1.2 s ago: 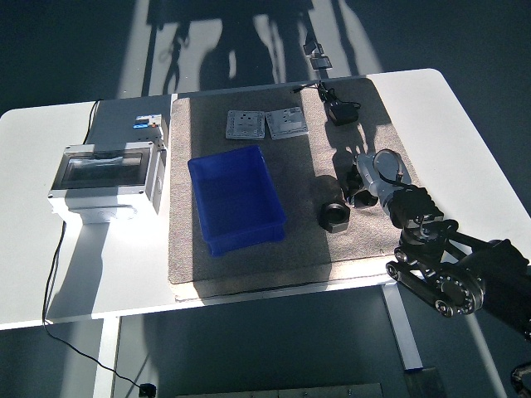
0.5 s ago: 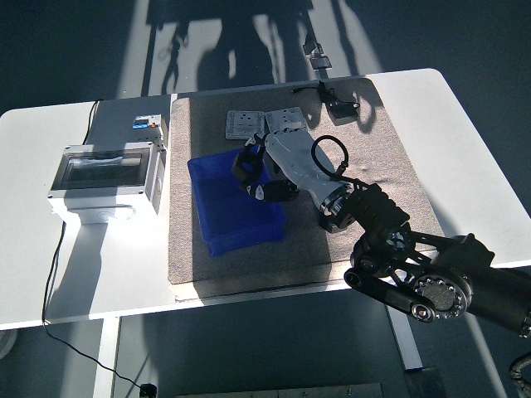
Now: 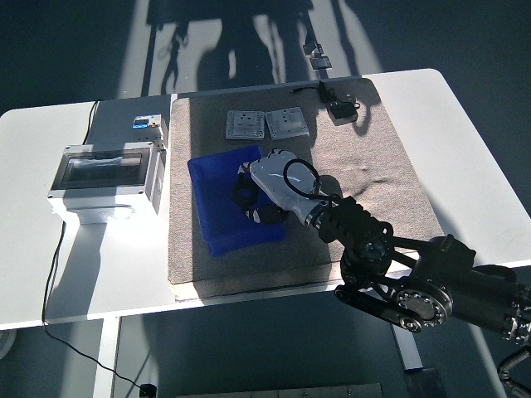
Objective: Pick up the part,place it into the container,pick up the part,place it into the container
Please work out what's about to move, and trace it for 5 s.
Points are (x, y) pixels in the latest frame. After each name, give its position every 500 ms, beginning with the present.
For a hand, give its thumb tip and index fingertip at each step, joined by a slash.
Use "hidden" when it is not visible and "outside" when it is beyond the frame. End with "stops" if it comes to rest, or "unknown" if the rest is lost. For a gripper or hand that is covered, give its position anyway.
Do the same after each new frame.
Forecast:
black hex nut: (244, 193) (247, 195) (234, 187) stops
black hex nut: hidden hidden (334, 217) (334, 217) (334, 217) (336, 213) (336, 208) (337, 206) (338, 204) (342, 211) (345, 212)
five-fingered robot hand: (245, 210)/(240, 172) (237, 212)/(236, 164) (309, 197)/(323, 155) (324, 234)/(335, 191) (328, 239)/(343, 200) (331, 231)/(345, 197) (335, 224)/(347, 193) (341, 219)/(346, 190) (348, 215)/(344, 187) (344, 223)/(344, 184) (338, 226)/(338, 177)

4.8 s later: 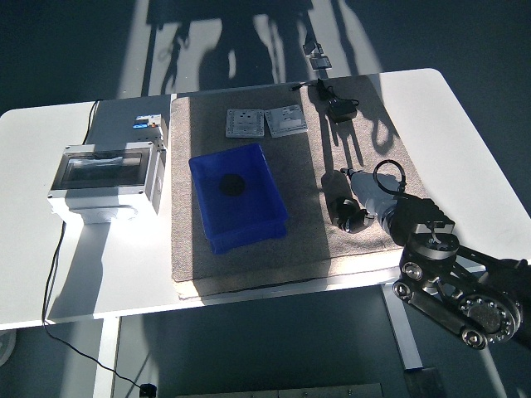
black hex nut: (345, 212) (345, 212) (335, 199) (291, 180) (230, 197) (254, 172) stops
five-fingered robot hand: (341, 222)/(340, 171) (334, 232)/(335, 187) (324, 211)/(329, 180) (281, 196)/(285, 162) (223, 212)/(220, 177) (232, 209)/(220, 143) (324, 168)/(352, 120) (412, 151)/(427, 133) (491, 138)/(477, 156) (460, 133)/(478, 131) (421, 147)/(460, 122)

